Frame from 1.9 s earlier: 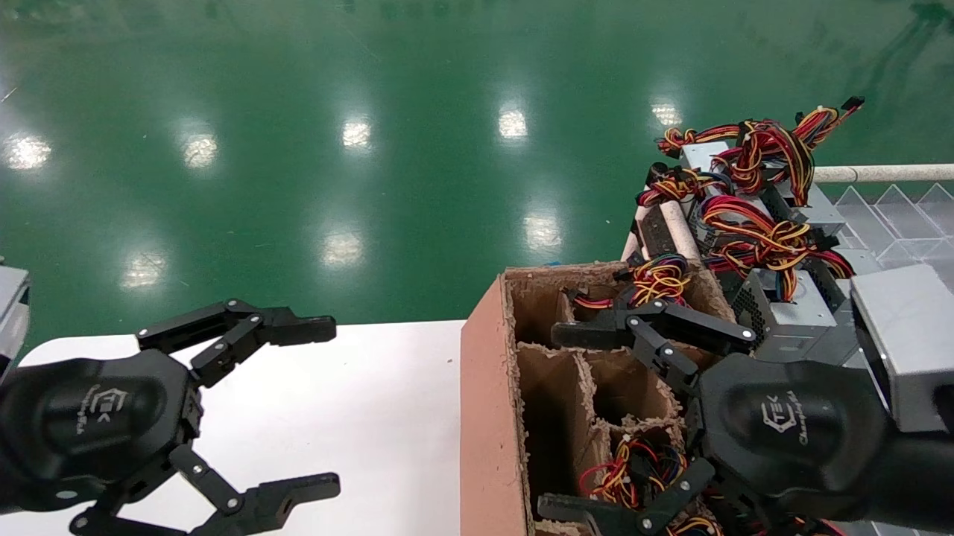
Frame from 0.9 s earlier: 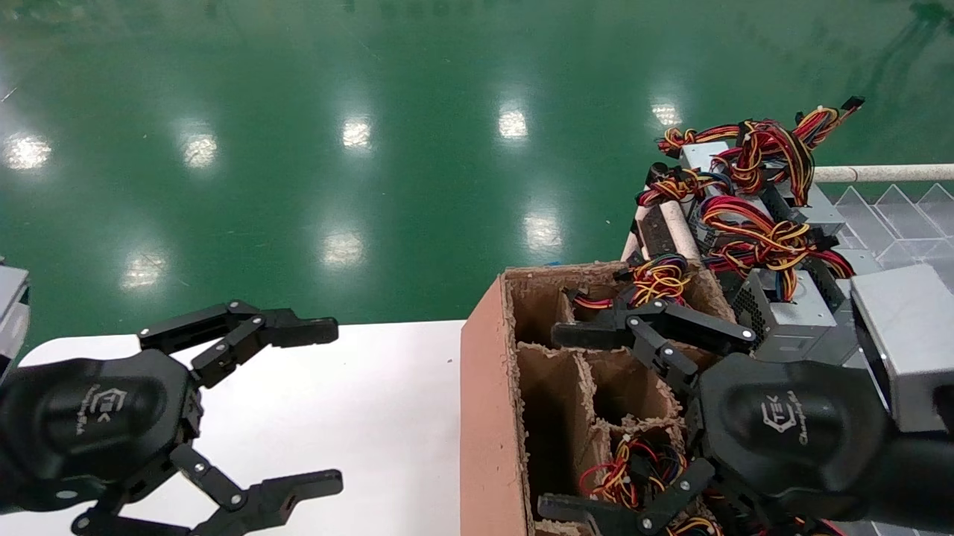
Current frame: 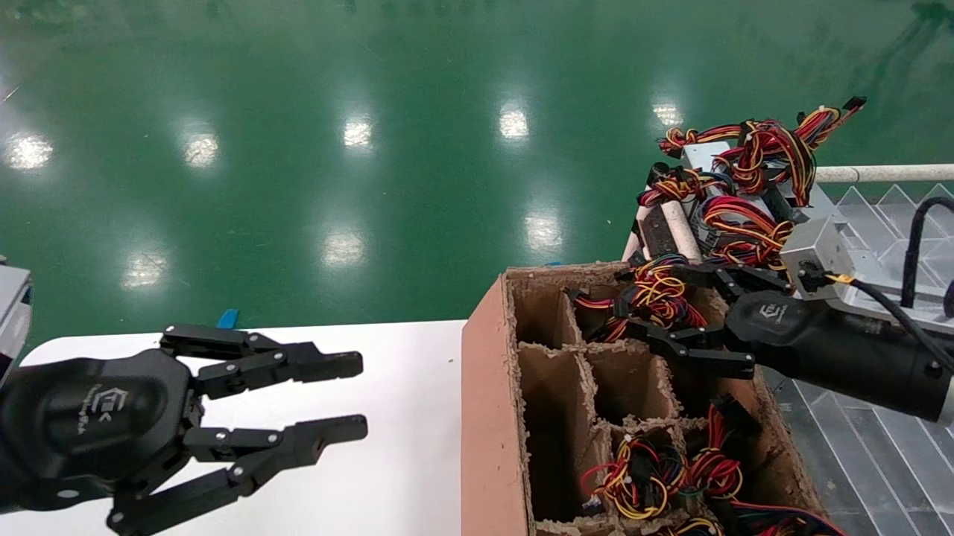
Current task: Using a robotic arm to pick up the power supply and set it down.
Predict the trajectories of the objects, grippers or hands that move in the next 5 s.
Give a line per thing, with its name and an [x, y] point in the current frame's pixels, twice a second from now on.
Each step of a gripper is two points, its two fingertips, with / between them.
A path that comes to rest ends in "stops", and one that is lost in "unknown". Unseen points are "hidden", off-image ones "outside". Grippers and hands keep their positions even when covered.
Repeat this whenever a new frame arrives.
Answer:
robot's left gripper: [358, 440]/[355, 361] [364, 410]/[363, 385] [364, 401]/[364, 394] stops
robot's right gripper: [643, 323]/[677, 277] [650, 336]/[680, 299] [653, 338]/[671, 316] [654, 325]/[660, 317] [662, 295]/[666, 290] [665, 303]/[669, 298] [662, 314]/[667, 308] [656, 306]/[668, 289] [620, 316]/[645, 281] [604, 326]/[630, 287] [600, 325]/[617, 299]

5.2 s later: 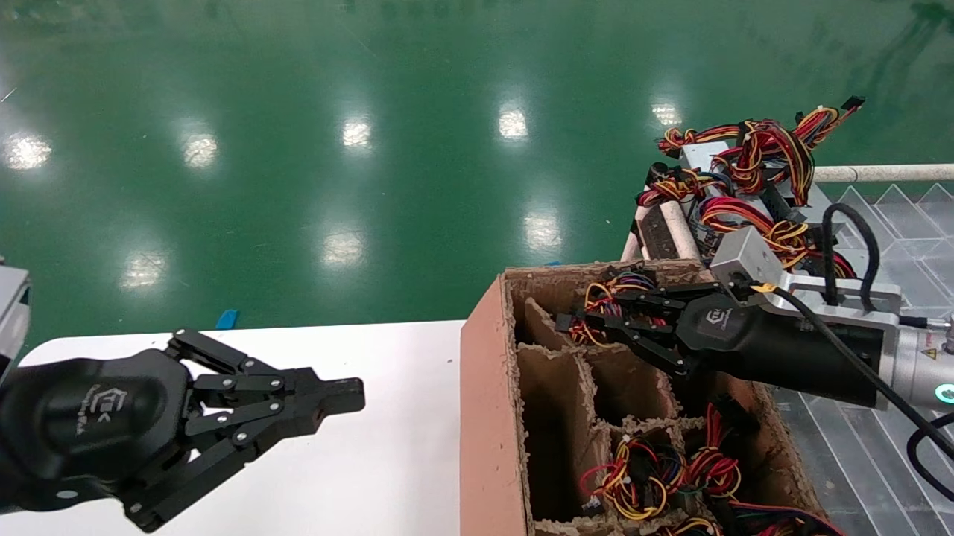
grey power supply with coloured cables: [608, 323] [610, 332] [625, 262] [714, 210] [912, 185] [916, 250] [920, 316] [923, 345] [924, 414] [888, 418] [854, 380]
robot's right gripper: [603, 325]/[614, 306] [617, 324]/[621, 316] [654, 212]/[658, 204] outside outside outside outside outside outside outside outside

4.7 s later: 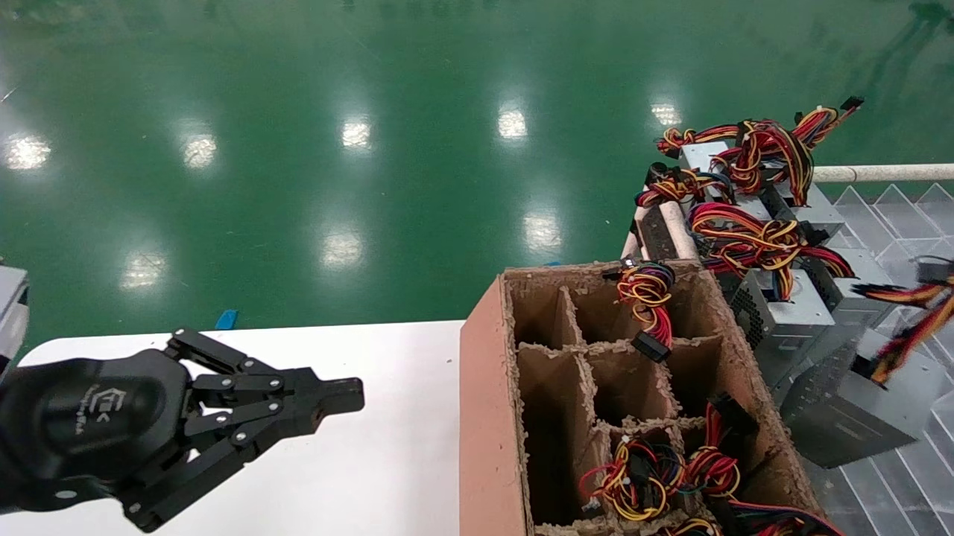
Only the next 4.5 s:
grey power supply with coloured cables: [865, 390] [846, 373] [828, 370] [818, 376] stops
robot's left gripper: [364, 401]/[364, 394] [364, 401]/[364, 394] [364, 401]/[364, 394] [364, 401]/[364, 394] [364, 401]/[364, 394] [364, 401]/[364, 394] [364, 401]/[364, 394] [364, 403]/[364, 392] [362, 423]/[360, 374] [350, 459]/[348, 347]
robot's right gripper: outside outside outside [937, 253]/[943, 247] outside outside [866, 266]/[914, 203] [749, 324]/[784, 242] [650, 394]/[669, 290] [574, 483]/[581, 351]

